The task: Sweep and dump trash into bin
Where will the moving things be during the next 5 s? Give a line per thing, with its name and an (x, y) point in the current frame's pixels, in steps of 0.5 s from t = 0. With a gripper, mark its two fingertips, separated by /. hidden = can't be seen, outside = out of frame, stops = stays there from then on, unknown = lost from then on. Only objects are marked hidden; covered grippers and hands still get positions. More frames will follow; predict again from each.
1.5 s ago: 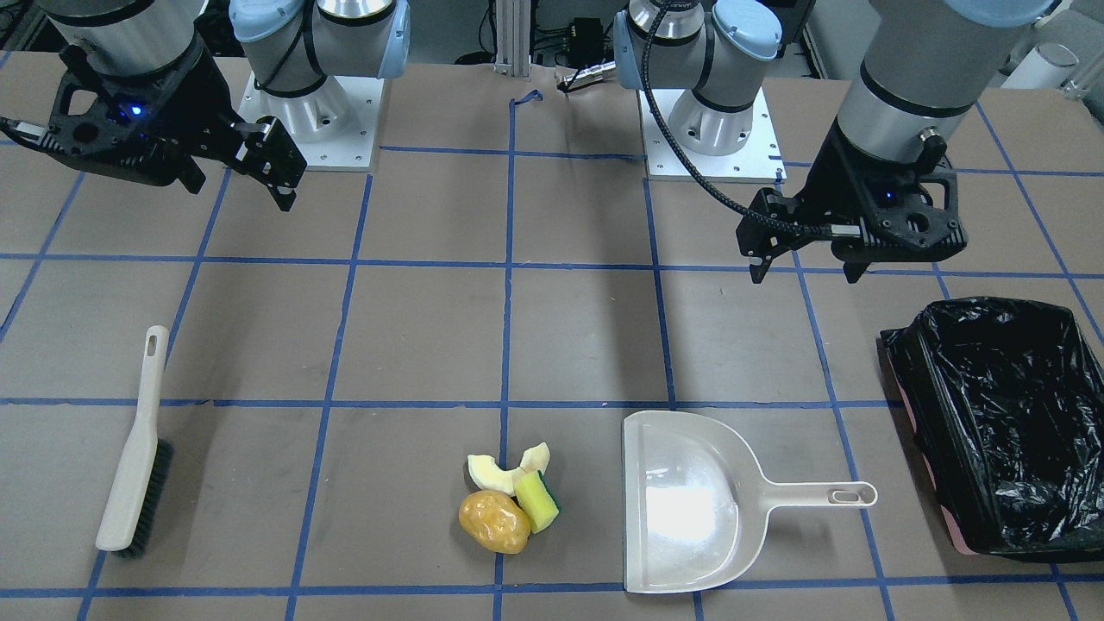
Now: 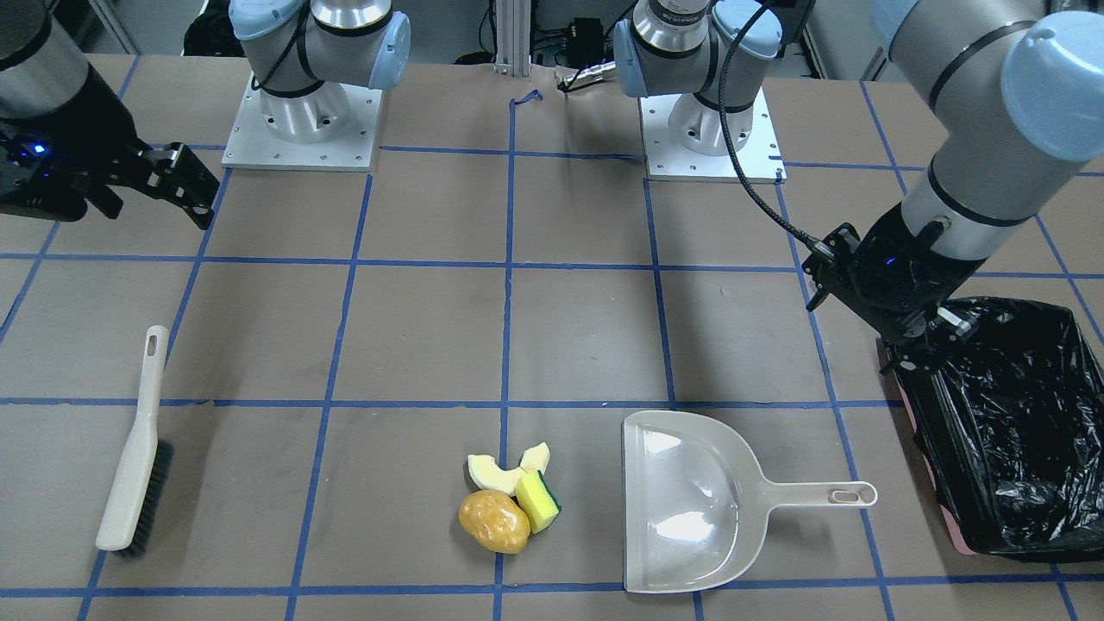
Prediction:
white hand brush: (135, 455) (135, 455) (135, 455) (135, 455) (135, 455) (135, 455) (135, 455) (135, 455) (135, 455) (141, 457) (193, 466)
robot's left gripper: (880, 368)/(813, 310) (885, 396)/(841, 327) (889, 450)/(857, 379) (853, 499)/(831, 428) (843, 517)/(826, 452) (843, 528)/(826, 463) (840, 527)/(823, 463) (843, 519)/(829, 465) (838, 506)/(832, 479) stops
robot's right gripper: (206, 224)/(122, 214) (150, 264)/(69, 266) (145, 311)/(70, 315) (162, 341)/(94, 345) (179, 357)/(116, 355) (189, 362)/(133, 358) (184, 367)/(134, 363) (178, 369)/(144, 366) (172, 374)/(141, 371) (167, 372)/(150, 371) (179, 379)/(160, 379)

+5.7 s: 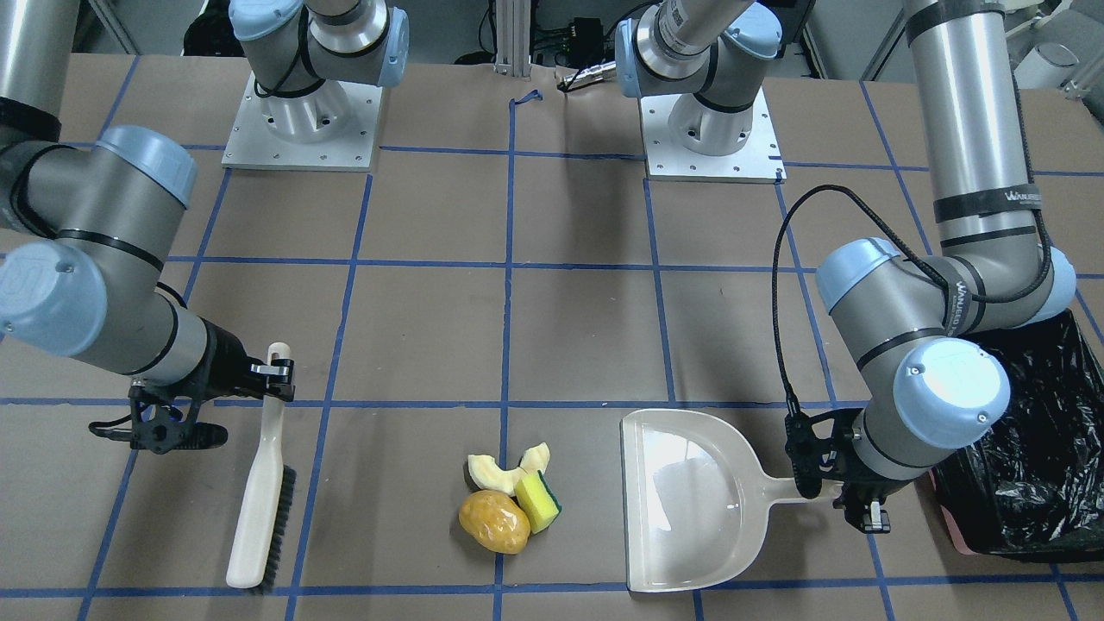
white hand brush: (264, 480) (320, 473) (375, 467) (414, 459) (454, 450) (497, 455) (542, 466) (575, 460) (616, 449) (637, 442) (657, 435)
orange-brown potato: (493, 521) (493, 521) (494, 521) (498, 523) (503, 525) (533, 530) (578, 535) (612, 537) (654, 546) (670, 544) (685, 541)
yellow-green sponge: (536, 500) (536, 500) (537, 500) (545, 500) (554, 500) (582, 500) (621, 500) (640, 500) (666, 500) (687, 498) (707, 496)
pale curved peel: (507, 469) (507, 469) (508, 469) (514, 471) (521, 472) (548, 473) (587, 472) (609, 467) (645, 456) (662, 457) (678, 459)
robot's right gripper: (291, 392)/(272, 393) (379, 393)/(362, 390) (437, 375)/(420, 372) (469, 360)/(452, 357) (488, 362)/(471, 359) (520, 382)/(503, 379) (566, 389)/(549, 385) (604, 383)/(586, 380) (642, 376)/(624, 373) (688, 370)/(670, 368) (703, 361)/(684, 359)

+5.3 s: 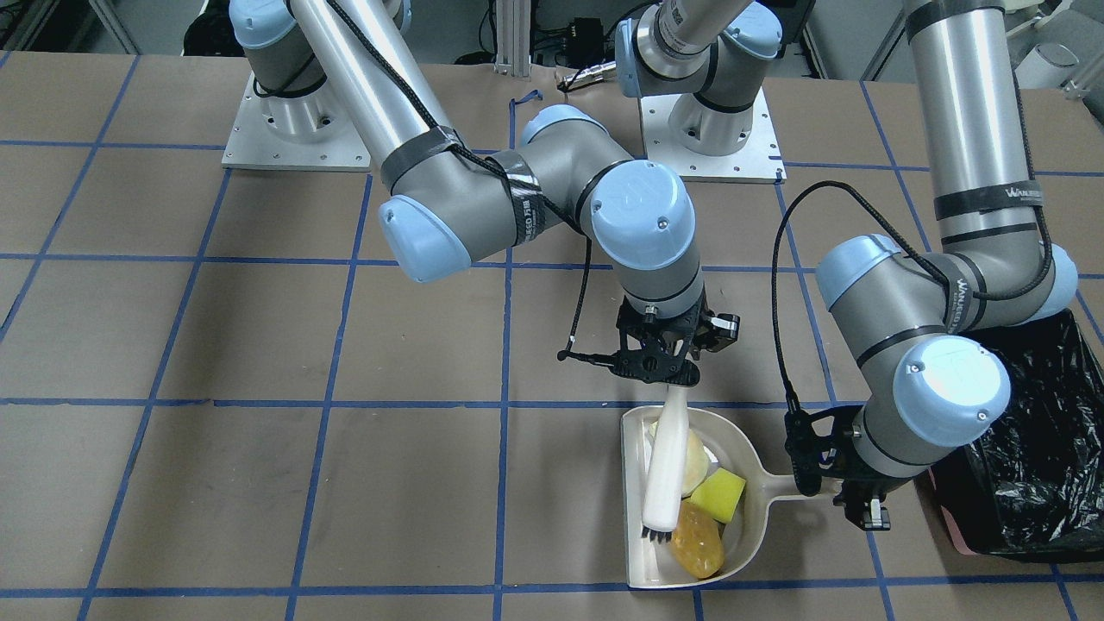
white hand brush: (668, 431) (509, 426) (351, 422) (228, 418) (167, 421) (149, 430) (131, 439) (128, 447) (125, 452) stops
white dustpan: (711, 495) (717, 498) (723, 501) (752, 507) (816, 495) (899, 450) (983, 405) (1043, 360) (1083, 339) (1102, 334) (1102, 342)
orange-brown potato: (693, 540) (698, 543) (703, 545) (734, 553) (803, 543) (889, 497) (974, 452) (1039, 404) (1078, 383) (1095, 377) (1088, 383)
yellow-green sponge: (718, 495) (723, 496) (729, 498) (758, 502) (821, 491) (901, 449) (980, 406) (1044, 364) (1084, 345) (1102, 340) (1102, 350)
pale curved peel: (687, 461) (689, 461) (692, 461) (715, 465) (772, 454) (849, 409) (927, 365) (992, 326) (1039, 308) (1067, 304) (1075, 313)
robot's left gripper: (838, 500)/(833, 475) (842, 501)/(836, 475) (847, 498)/(841, 473) (877, 497)/(868, 472) (962, 488)/(947, 461) (1054, 443)/(1038, 415) outside outside outside outside outside
robot's right gripper: (694, 352)/(675, 349) (596, 350)/(576, 346) (407, 338)/(386, 334) (254, 329)/(234, 327) (197, 342)/(178, 341) (170, 349)/(151, 349) (162, 360)/(144, 360) (160, 369)/(142, 369) stops

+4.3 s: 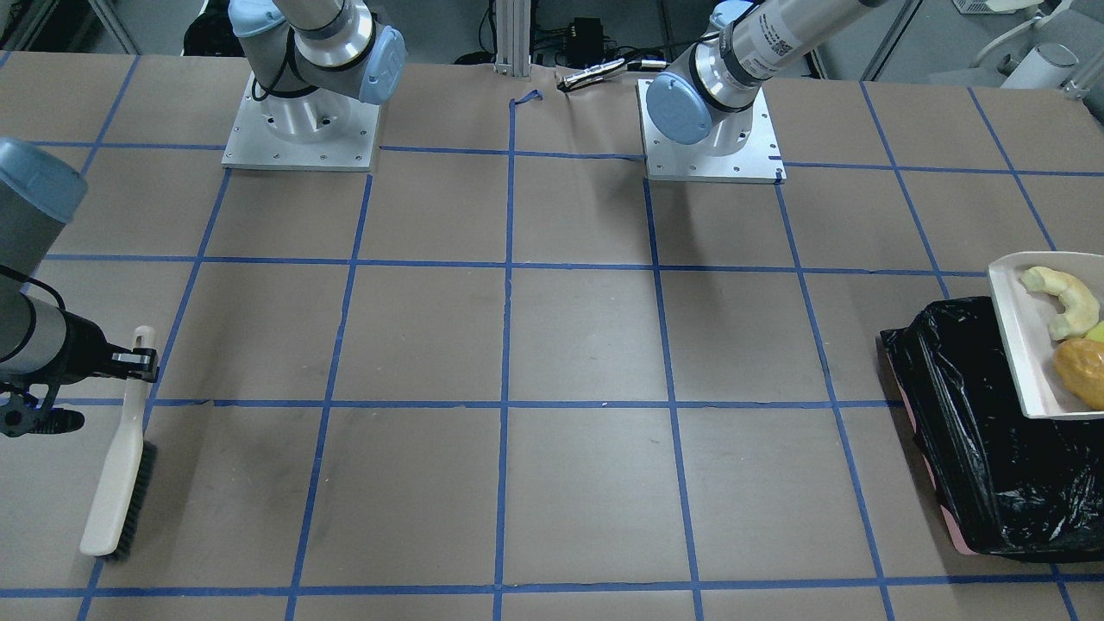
white dustpan: (1102, 331) (1102, 339) (1102, 346) (1102, 352) (1102, 356) (1102, 360) stops
orange-brown potato: (1097, 374) (1091, 381) (1085, 387) (1064, 392) (1027, 396) (991, 401) (982, 402) stops
yellow-green sponge: (1102, 336) (1102, 346) (1102, 356) (1099, 364) (1088, 372) (1078, 379) (1087, 385) (1098, 389) (1096, 391) (1094, 393) (1048, 401)
pale curved peel: (1064, 300) (1072, 309) (1079, 318) (1061, 330) (1016, 346) (971, 361) (959, 366) stops
robot's right gripper: (156, 375)/(137, 374) (156, 375)/(137, 374) (155, 375)/(136, 375) (156, 376)/(137, 376) (157, 377)/(138, 377) (159, 377)/(140, 377) (160, 377)/(140, 377) (166, 376)/(134, 376) (150, 370)/(88, 368) (120, 333)/(38, 330) (172, 264)/(83, 268)

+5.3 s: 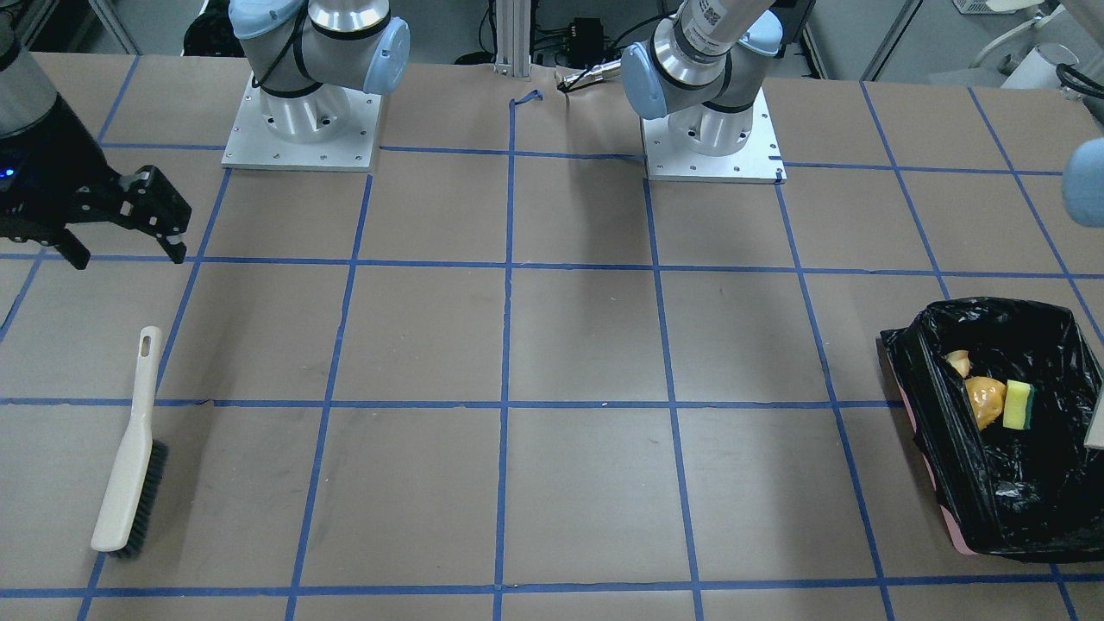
white dustpan: (1102, 366) (1102, 364) (1069, 376) (975, 412) (846, 462) (718, 512) (710, 502) (707, 497) stops
robot's left gripper: outside outside outside outside (973, 490)/(961, 461) (855, 507)/(847, 480) (835, 506)/(829, 480) (829, 500)/(824, 475) (835, 497)/(830, 472) (835, 505)/(826, 465) (847, 517)/(823, 447)
robot's right gripper: (224, 252)/(136, 259) (284, 245)/(198, 254) (312, 239)/(228, 248) (311, 231)/(228, 239) (309, 212)/(224, 220) stops

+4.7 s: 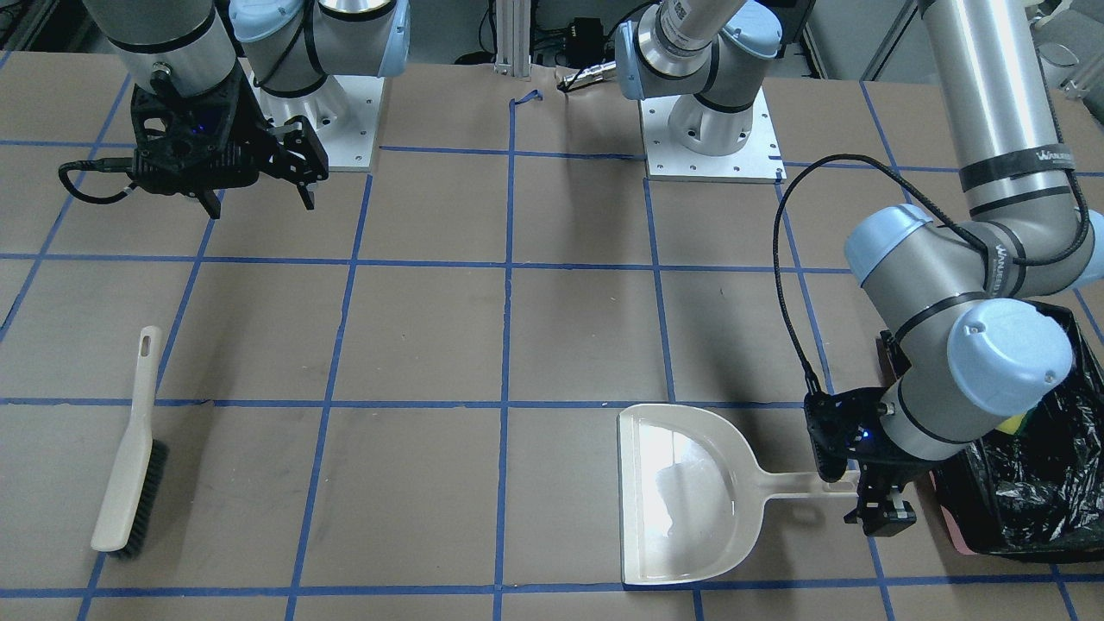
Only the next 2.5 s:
robot's left gripper: (846, 516)/(831, 454) (824, 510)/(788, 437) (794, 456)/(733, 392) (809, 365)/(727, 320) (811, 280)/(724, 264) (816, 252)/(733, 250)

